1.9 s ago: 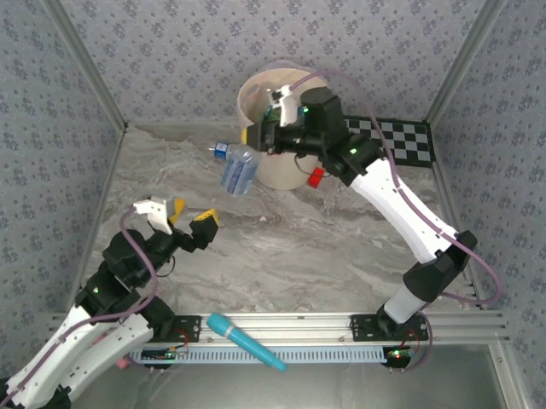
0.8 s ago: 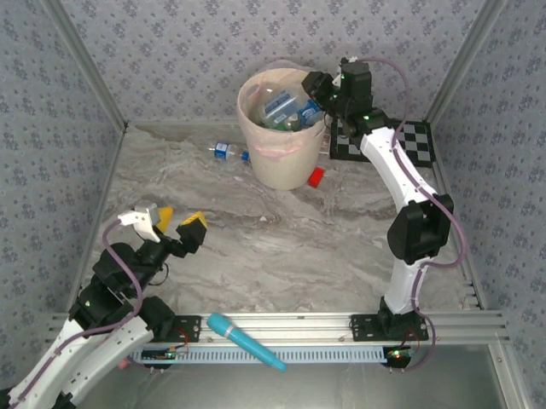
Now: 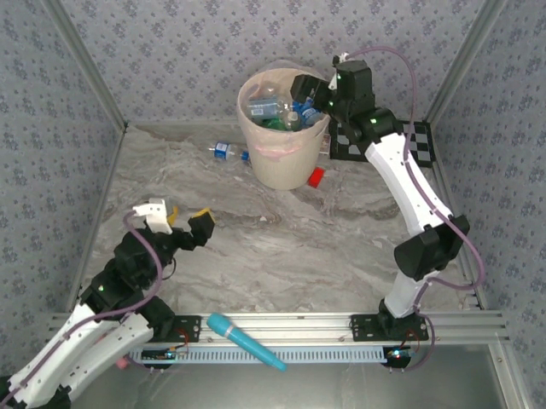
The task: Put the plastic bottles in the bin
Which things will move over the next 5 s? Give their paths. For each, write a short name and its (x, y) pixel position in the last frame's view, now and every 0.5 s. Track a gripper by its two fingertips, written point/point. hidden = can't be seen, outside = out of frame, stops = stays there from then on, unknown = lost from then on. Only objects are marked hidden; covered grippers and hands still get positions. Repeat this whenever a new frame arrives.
small clear bottle with dark blue label and cap: (228, 152) (228, 152) (228, 152) (227, 152) (226, 153) (223, 156) (217, 163) (214, 171) (218, 174) (224, 169) (224, 168)
robot's left gripper: (177, 209)/(208, 209) (174, 201)/(203, 190) (179, 185)/(201, 165) (199, 157)/(216, 137) (205, 155)/(222, 136) (206, 162)/(220, 149) (211, 168)/(222, 158) (202, 166)/(214, 155) (214, 162)/(228, 157) (220, 160)/(234, 156) (219, 160)/(232, 154)
robot's right gripper: (299, 84)/(328, 95) (307, 122)/(338, 128) (322, 159)/(354, 160) (339, 171)/(370, 172) (352, 173)/(385, 175) (352, 174)/(385, 177) (349, 173)/(381, 176) (320, 176)/(351, 174) (274, 185)/(294, 178) (239, 194)/(252, 188) (226, 199)/(234, 196)

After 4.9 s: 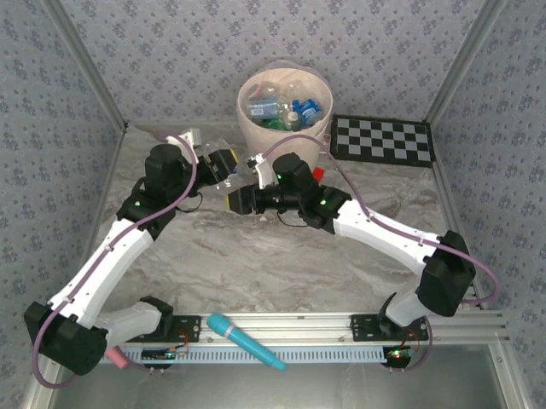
small clear bottle with dark blue label and cap: (224, 168) (223, 166) (259, 139) (288, 114) (298, 99) (280, 115) (291, 112) (292, 119) stops
robot's left gripper: (219, 160)/(233, 154) (216, 160)/(232, 152) (184, 163)/(208, 152) (176, 178)/(201, 166) (169, 185)/(193, 174) (163, 188)/(189, 178) (163, 188)/(189, 178) (165, 189)/(190, 178) (166, 190)/(193, 180) (174, 199)/(204, 190) (160, 203)/(192, 194)
robot's right gripper: (226, 199)/(236, 195) (228, 198)/(234, 195) (261, 168)/(268, 167) (306, 131)/(313, 135) (292, 109)/(298, 118) (293, 100)/(298, 109) (312, 93)/(321, 107) (307, 92)/(321, 102) (285, 99)/(303, 107) (302, 134)/(330, 142) (351, 195)/(383, 199)

